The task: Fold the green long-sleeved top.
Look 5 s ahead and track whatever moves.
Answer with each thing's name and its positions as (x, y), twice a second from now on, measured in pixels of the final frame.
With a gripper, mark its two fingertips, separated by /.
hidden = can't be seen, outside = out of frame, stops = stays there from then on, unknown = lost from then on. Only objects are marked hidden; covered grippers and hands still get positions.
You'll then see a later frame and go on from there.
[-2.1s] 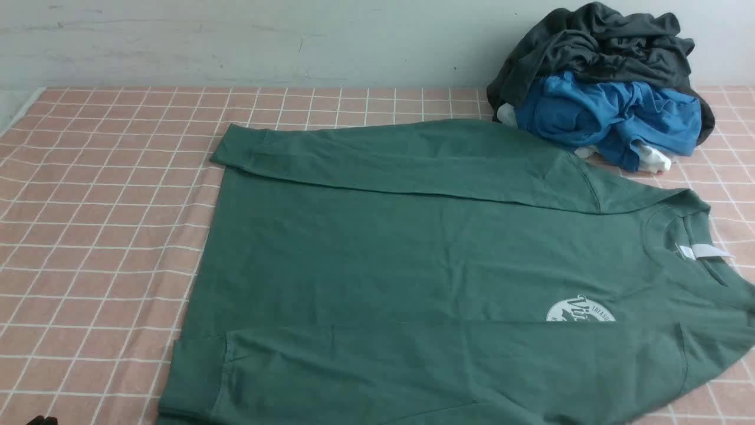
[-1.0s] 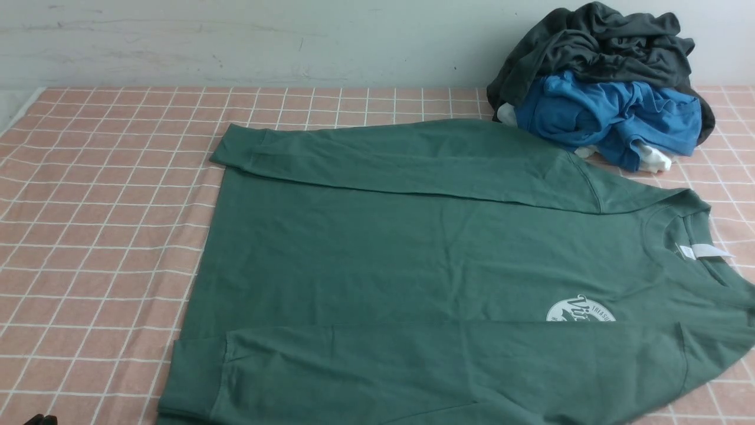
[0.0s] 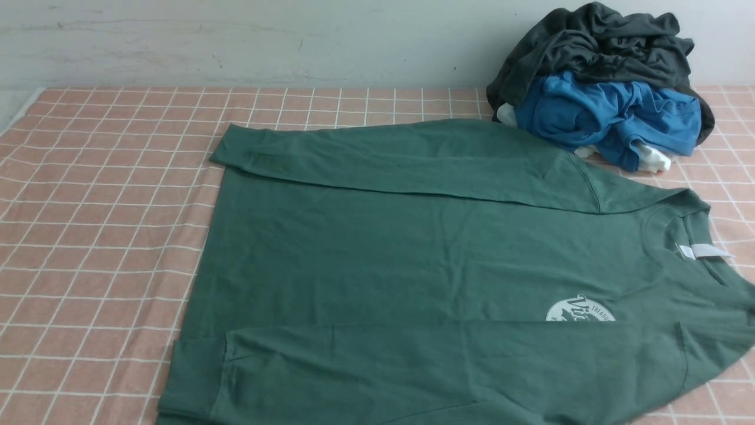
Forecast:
robot's left gripper: outside (152, 341)/(162, 342) (178, 340)/(193, 341) (184, 284)/(186, 285) (221, 190)/(223, 190) (200, 133)/(233, 132) (219, 153)/(222, 153) (184, 183)/(186, 184) (161, 282)/(182, 289) (203, 408)/outside outside
robot's right gripper: outside (675, 368)/(675, 368) (621, 372)/(622, 372) (621, 371)/(621, 371) (621, 370)/(621, 370) (619, 360)/(619, 360) (618, 355)/(618, 355) (619, 359)/(619, 359) (618, 373)/(618, 373) (608, 393)/(608, 393) (586, 415)/(586, 415)

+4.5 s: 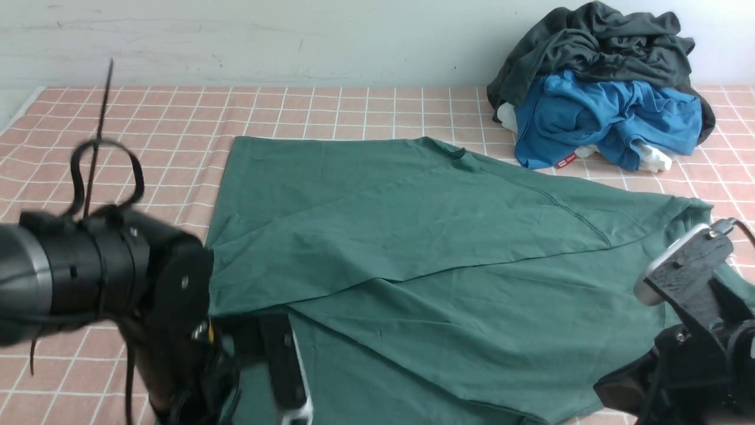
green long-sleeved top: (432, 289) (434, 285) (435, 282) (435, 282) (425, 271) (401, 229) (414, 220) (427, 211) stops
robot's left gripper: (203, 408)/outside outside (175, 385)/(176, 386) (168, 389)/(168, 390) (163, 402)/(163, 403) (190, 177)/(191, 177) (230, 126)/(243, 130) (201, 101)/(232, 109) (248, 35)/(262, 38) outside (17, 162)/(17, 162)
robot's right gripper: (608, 393)/(608, 393) (586, 415)/(586, 415) (608, 375)/(610, 370) (657, 409)/(655, 369) (659, 354)/(659, 351) (640, 174)/(642, 172) (577, 144)/(594, 125) (618, 165)/(634, 154) (673, 227)/(673, 227) (538, 181)/(538, 181) (472, 154)/(473, 154)

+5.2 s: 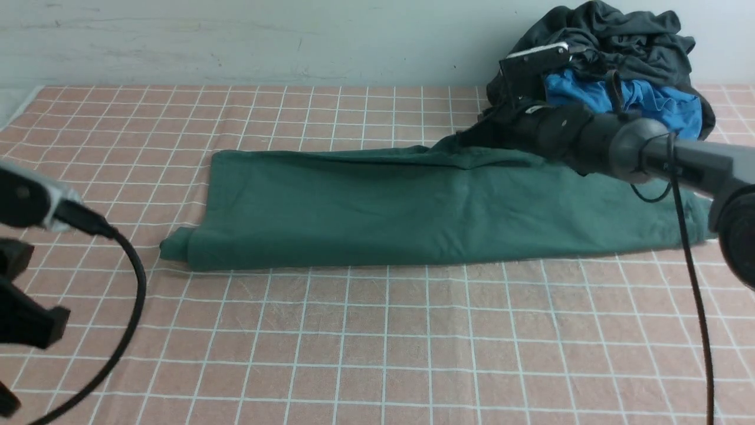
green long-sleeved top: (433, 209) (434, 208) (435, 207) (436, 205) (436, 205) (472, 203) (471, 209) (438, 221) (438, 221) (434, 222) (432, 223)
robot's left gripper: (19, 255)/(19, 255) (45, 262)/(45, 262) (66, 290)/(66, 290) (29, 266)/(29, 266) (42, 272)/(42, 272) (42, 273)/(42, 273) (42, 265)/(42, 265) (41, 266)/(41, 266) (36, 268)/(36, 268) (30, 265)/(30, 265) (30, 265)/(30, 265)
robot's right gripper: (478, 122)/(485, 120) (430, 177)/(434, 175) (499, 88)/(508, 86) (665, 191)/(707, 192) (679, 241)/(718, 247) (734, 198)/(738, 198) outside (323, 190)/(337, 180) (366, 182)/(374, 177) (364, 212)/(364, 212) (299, 236)/(299, 236)

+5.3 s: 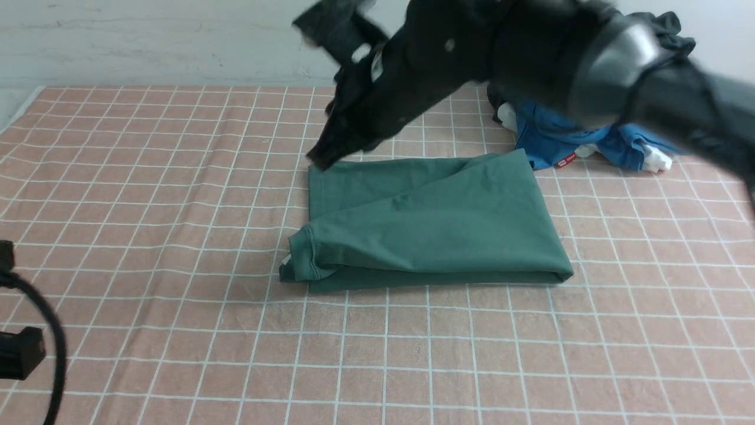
robot's left gripper: (0, 253)/(0, 253) outside outside outside outside outside outside (18, 407)/(18, 407) outside stops
robot's right gripper: (342, 128)/(342, 128) (571, 13)/(571, 13) (555, 352)/(555, 352) outside outside outside stops

